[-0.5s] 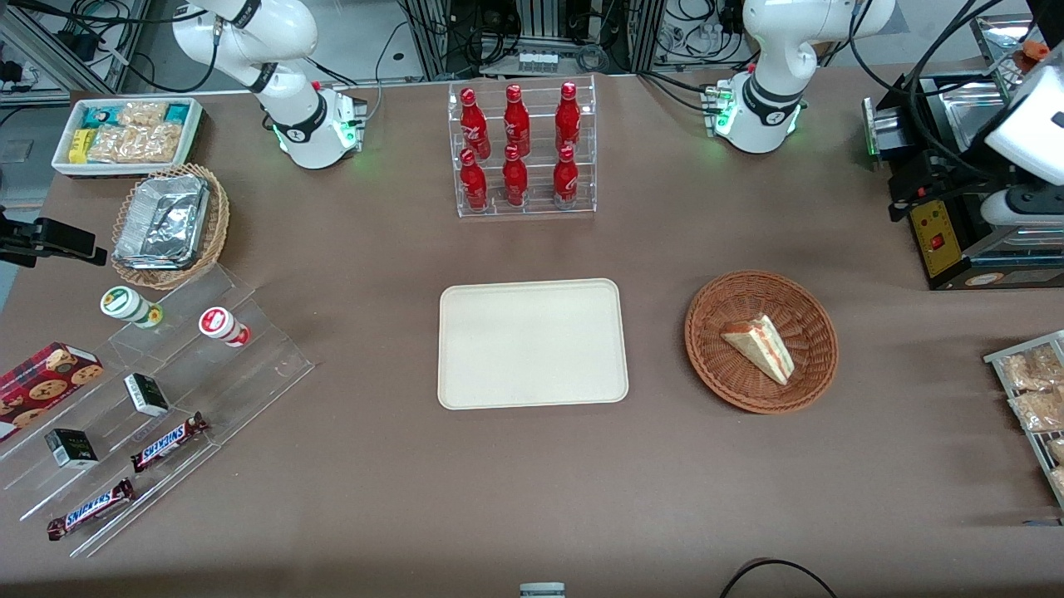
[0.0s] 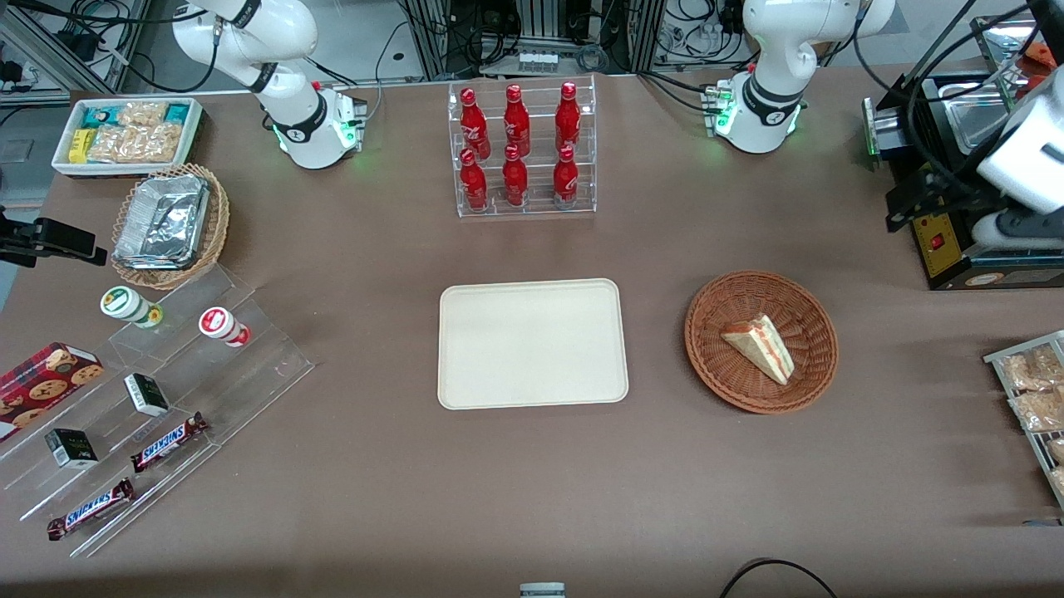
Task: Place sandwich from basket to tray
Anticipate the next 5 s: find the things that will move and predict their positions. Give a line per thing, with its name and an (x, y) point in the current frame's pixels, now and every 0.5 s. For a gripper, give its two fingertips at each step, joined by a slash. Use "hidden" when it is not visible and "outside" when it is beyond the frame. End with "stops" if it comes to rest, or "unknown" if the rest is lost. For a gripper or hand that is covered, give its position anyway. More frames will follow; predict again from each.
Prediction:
triangular sandwich: (760, 347) (760, 347) (760, 347) (760, 347) (760, 347) (715, 341) (660, 333) (605, 326) (544, 333) (535, 338) (532, 342)
gripper: (889, 228)/(963, 227) (826, 315)/(878, 295) (775, 339)/(805, 305) (755, 343)/(783, 311) (748, 352)/(773, 322) (756, 346)/(766, 334) (727, 312)/(734, 307) (591, 297)/(599, 295) (542, 306)/(550, 307) (531, 320)/(539, 320) (519, 329)/(539, 329)

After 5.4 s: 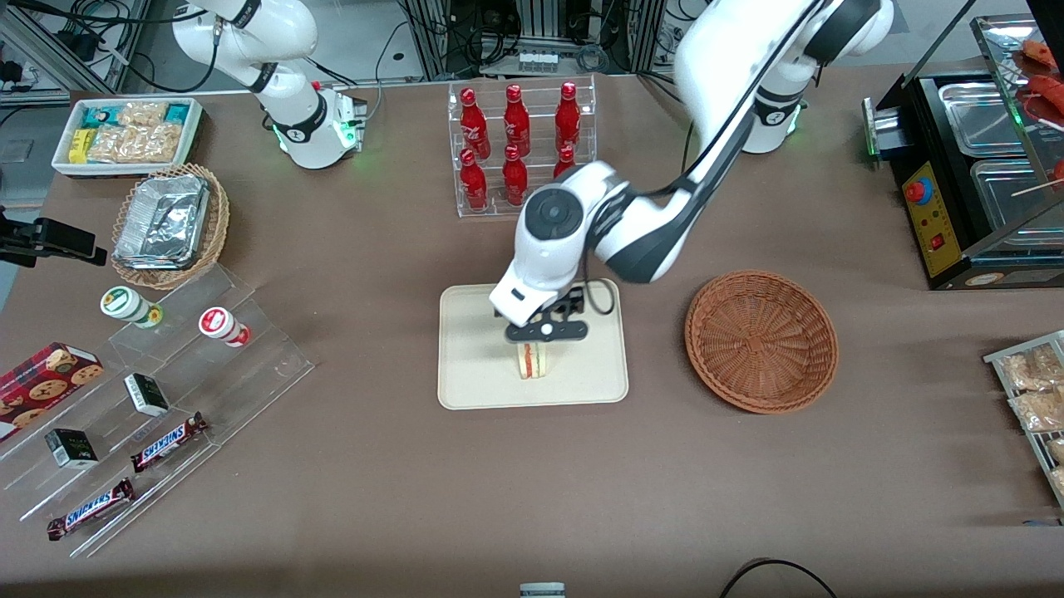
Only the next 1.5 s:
gripper: (516, 320)/(563, 317) (633, 280)/(692, 264) (780, 230)/(848, 219) (894, 216)/(966, 215)

